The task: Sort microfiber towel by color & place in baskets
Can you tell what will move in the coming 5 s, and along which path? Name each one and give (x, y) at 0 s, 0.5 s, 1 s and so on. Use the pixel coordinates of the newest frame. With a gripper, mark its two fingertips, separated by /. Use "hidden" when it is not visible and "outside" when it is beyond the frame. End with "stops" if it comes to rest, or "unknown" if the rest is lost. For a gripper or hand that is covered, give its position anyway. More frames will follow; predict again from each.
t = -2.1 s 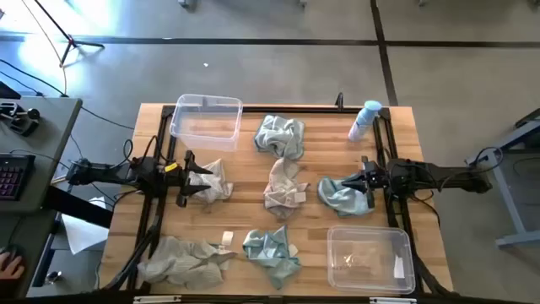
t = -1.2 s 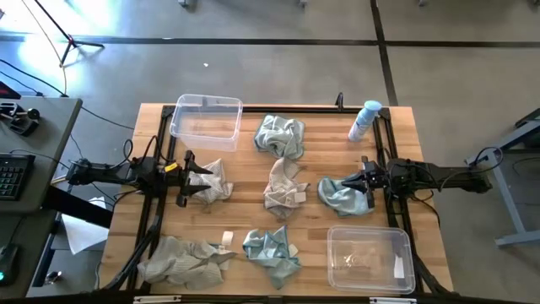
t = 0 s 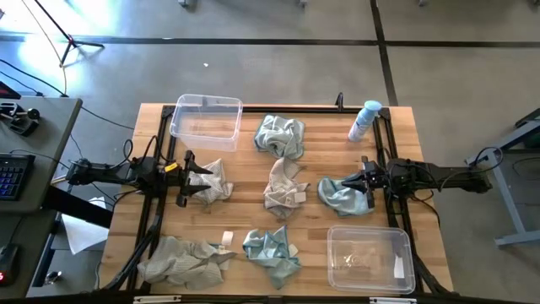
robot's left gripper: (213, 174)/(211, 187) (213, 174)/(211, 187) (213, 174)/(211, 187) (213, 174)/(211, 186) (212, 158)/(213, 170) (220, 147)/(223, 158) (244, 149)/(247, 161) (257, 180)/(257, 193) (267, 220)/(266, 233) (270, 239)/(269, 251) (266, 241)/(266, 250)

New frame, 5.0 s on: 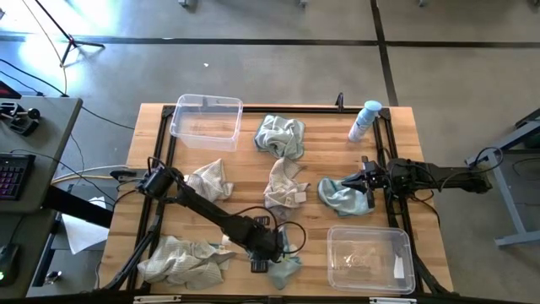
teal microfiber towel: (273, 255) (272, 254) (281, 235) (303, 226) (343, 223) (361, 230) (366, 244) (358, 258) stops
robot's left gripper: (266, 242)/(266, 250) (264, 245)/(264, 245) (271, 231)/(271, 231) (298, 218)/(298, 218) (338, 219)/(338, 219) (373, 230)/(373, 230) (365, 247)/(365, 250) (364, 246)/(363, 257) (353, 227)/(353, 234) (330, 219)/(330, 219) (311, 227)/(311, 227)

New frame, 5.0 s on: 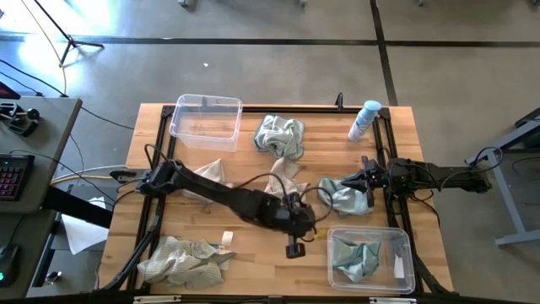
light blue microfiber towel: (346, 195) (346, 195) (346, 195) (346, 195) (346, 195) (346, 195) (347, 197) (339, 191) (333, 181) (341, 199) (351, 248)
robot's left gripper: (311, 227)/(311, 227) (279, 207)/(279, 207) (241, 192)/(241, 192) (221, 186)/(221, 186) stops
robot's right gripper: (341, 183)/(341, 183) (338, 168)/(338, 168) (324, 162)/(324, 162) (333, 171)/(333, 170) (336, 184)/(341, 178) (342, 196)/(349, 187) (342, 204)/(348, 197) (336, 193)/(337, 192) (340, 184)/(340, 184) (351, 204)/(351, 204) (370, 257)/(370, 257)

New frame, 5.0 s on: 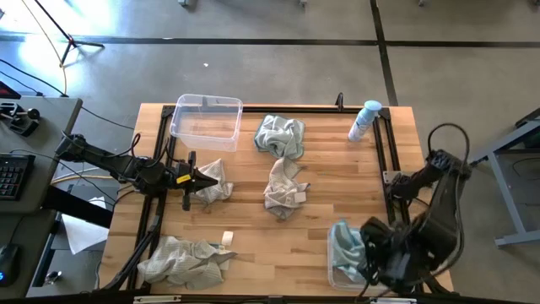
light blue microfiber towel: (351, 248) (355, 252) (358, 256) (359, 258) stops
beige microfiber towel: (208, 183) (208, 183) (208, 183) (208, 183) (208, 183) (208, 183) (208, 183) (208, 183) (211, 183) (217, 182) (233, 155)
robot's left gripper: (218, 183)/(218, 183) (218, 183)/(218, 183) (218, 183)/(218, 183) (218, 180)/(218, 183) (219, 171)/(219, 177) (219, 167)/(223, 171) (202, 175)/(208, 177) (211, 182)/(216, 183) (212, 190)/(218, 191) (220, 183)/(220, 183) (229, 147)/(229, 147)
robot's right gripper: (370, 257)/(370, 257) (369, 260)/(370, 259) (366, 266)/(376, 262) (366, 256)/(374, 252) (350, 225)/(353, 223) (357, 177)/(358, 177) (353, 174)/(353, 174) (355, 176)/(355, 175) (354, 176)/(354, 175) (354, 173)/(354, 172) (350, 173)/(351, 173)

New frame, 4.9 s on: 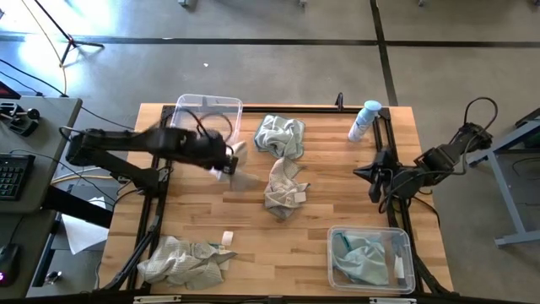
beige microfiber towel: (233, 165) (233, 113) (208, 100) (213, 113) (210, 123) stops
robot's left gripper: (227, 159)/(227, 159) (220, 103)/(220, 103) (195, 88)/(195, 88) (201, 100)/(201, 100) (200, 115)/(202, 115) (197, 112)/(202, 114) (219, 110)/(221, 113) (220, 135)/(220, 136) stops
robot's right gripper: (353, 172)/(353, 172) (329, 167)/(329, 167) (316, 163)/(316, 163) (315, 158)/(315, 158) (314, 161)/(314, 161) (314, 162)/(314, 162) (299, 157)/(299, 157) (286, 141)/(286, 141) (283, 142)/(285, 140) (286, 147)/(294, 143) (286, 146)/(287, 146)

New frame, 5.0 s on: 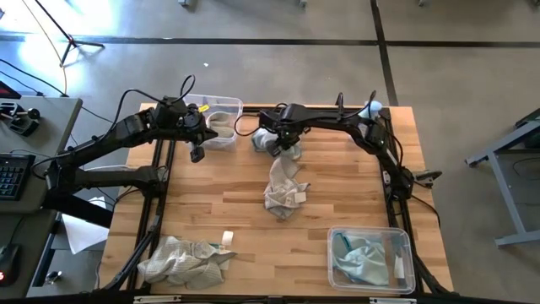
pale gray-green microfiber towel: (277, 139) (274, 132) (272, 126) (270, 130) (268, 140) (267, 150) stops
robot's right gripper: (286, 146)/(287, 146) (282, 114)/(282, 113) (280, 107)/(281, 107) (276, 121)/(280, 118) (280, 139)/(284, 135) (275, 149)/(279, 145) (281, 146)/(281, 146) (288, 146)/(290, 144) (288, 145)/(296, 137) (300, 154)/(310, 149) (290, 162)/(298, 159)

